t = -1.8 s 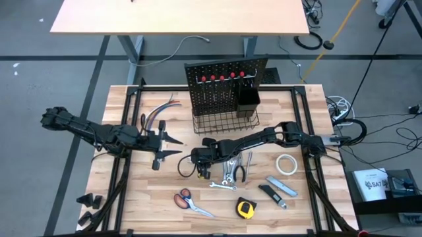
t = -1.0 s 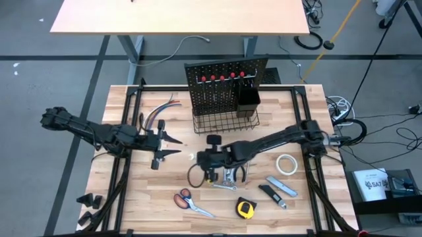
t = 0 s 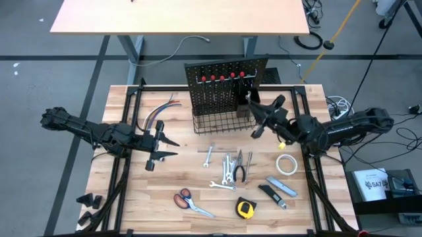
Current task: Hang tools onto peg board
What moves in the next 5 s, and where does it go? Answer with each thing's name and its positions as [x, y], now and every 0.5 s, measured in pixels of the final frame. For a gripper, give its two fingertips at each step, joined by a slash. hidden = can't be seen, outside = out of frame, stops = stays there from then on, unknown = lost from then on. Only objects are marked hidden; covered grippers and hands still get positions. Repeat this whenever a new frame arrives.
small silver wrench: [249, 98] [247, 89] hidden hidden hidden [251, 96] stops
robot's left gripper: [180, 146]/[178, 154] [180, 146]/[178, 154] [180, 146]/[178, 154] [180, 146]/[178, 154] [180, 146]/[178, 154] [183, 149]/[181, 156] [199, 154]/[198, 162] [204, 160]/[203, 167] stops
robot's right gripper: [249, 103]/[249, 102] [247, 90]/[248, 89] [242, 91]/[243, 90] [239, 94]/[242, 92] [242, 96]/[246, 92] [232, 147]/[232, 141] [231, 170]/[229, 165] [230, 166]/[228, 162] [236, 161]/[233, 158] [236, 165]/[232, 163] [235, 168]/[231, 166]

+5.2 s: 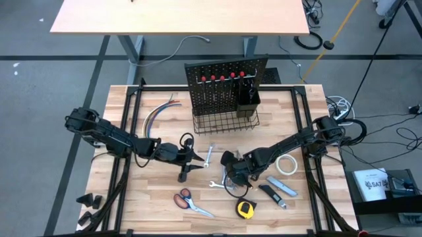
small silver wrench: hidden hidden hidden hidden [232, 147] [256, 104] [253, 89] [250, 89] [250, 90] hidden hidden
robot's left gripper: [204, 161]/[204, 168] [204, 161]/[203, 168] [204, 161]/[203, 168] [204, 162]/[203, 168] [207, 162]/[206, 169] [206, 140]/[208, 148] [202, 128]/[205, 136] [203, 131]/[206, 138] stops
robot's right gripper: [235, 169]/[231, 167] [234, 169]/[231, 168] [231, 168]/[231, 168] [228, 162]/[228, 162] [235, 144]/[235, 144] [256, 102]/[256, 102] [252, 91]/[252, 90] [250, 92]/[250, 92] [250, 94]/[250, 93] [248, 95]/[252, 92] [247, 95]/[253, 90]

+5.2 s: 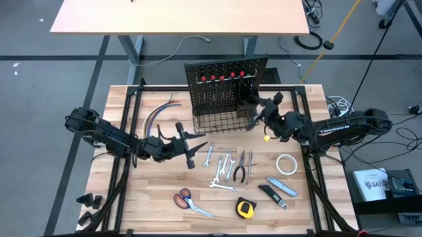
robot's left gripper: [206, 135]/[208, 143] [209, 151]/[209, 158] [209, 155]/[208, 163] [209, 155]/[208, 163] [208, 156]/[208, 163] [208, 156]/[208, 163] [208, 156]/[208, 163] [208, 156]/[208, 163] [208, 156]/[208, 163] [208, 156]/[208, 163] [210, 159]/[209, 166]
robot's right gripper: [243, 101]/[249, 96] [233, 148]/[233, 140] [227, 171]/[227, 165] [224, 190]/[223, 184] [222, 189]/[222, 183] [229, 184]/[229, 184] [226, 184]/[226, 184] [223, 182]/[223, 182] [224, 188]/[224, 183] [229, 189]/[229, 183] [234, 186]/[234, 185]

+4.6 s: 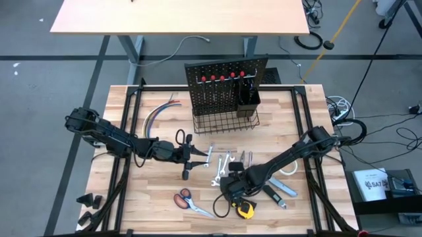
robot's left gripper: [208, 156]/[208, 163] [212, 160]/[211, 167] [218, 165]/[216, 171] [217, 165]/[216, 172] [213, 175]/[210, 181] [219, 171]/[217, 177] [219, 174]/[216, 180] [217, 177]/[216, 180] [217, 178]/[216, 180] [218, 175]/[218, 176] [220, 174]/[219, 175]
robot's right gripper: [228, 189]/[228, 183] [236, 188]/[236, 188] [236, 191]/[236, 191] [237, 191]/[237, 191] [235, 190]/[235, 190] [235, 189]/[235, 189] [234, 190]/[234, 190] [233, 189]/[233, 189] [231, 189]/[231, 188] [226, 187]/[226, 179] [221, 180]/[222, 173]

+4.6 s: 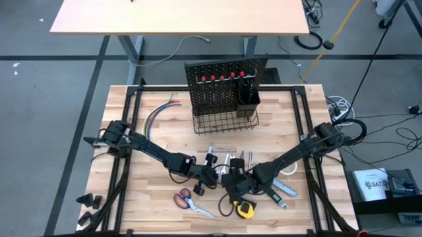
large silver wrench: hidden hidden hidden hidden hidden [226, 172] [220, 172] [214, 167] [211, 163] [210, 160] [209, 158]
robot's left gripper: [218, 176]/[217, 176] [220, 174]/[219, 175] [218, 173]/[218, 174] [218, 174]/[218, 175] [219, 170]/[218, 174] [212, 163]/[211, 169] [203, 162]/[201, 169] [202, 162]/[200, 170] [209, 155]/[208, 162] [210, 155]/[209, 162] [210, 157]/[210, 157]
robot's right gripper: [225, 185]/[225, 177] [221, 180]/[222, 173] [222, 180]/[223, 172] [221, 176]/[222, 173] [222, 173]/[222, 173] [227, 168]/[227, 168] [214, 169]/[214, 169] [210, 170]/[210, 170] [209, 162]/[209, 162] [207, 159]/[208, 159] [207, 158]/[207, 158]

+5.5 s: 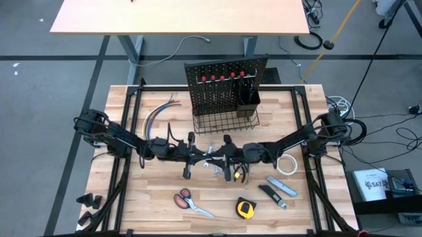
large silver wrench: [208, 157] [209, 157] [210, 158] [210, 158] [212, 157] [224, 145] [248, 118] [254, 93] [255, 93] hidden hidden
robot's right gripper: [206, 160]/[206, 156] [205, 162]/[205, 157] [207, 163]/[207, 158] [207, 162]/[207, 159] [208, 161]/[208, 161] [216, 152]/[217, 151] [248, 112]/[248, 112] [254, 96]/[254, 96] [253, 93]/[253, 92] [252, 94]/[254, 92] [252, 94]/[260, 88]

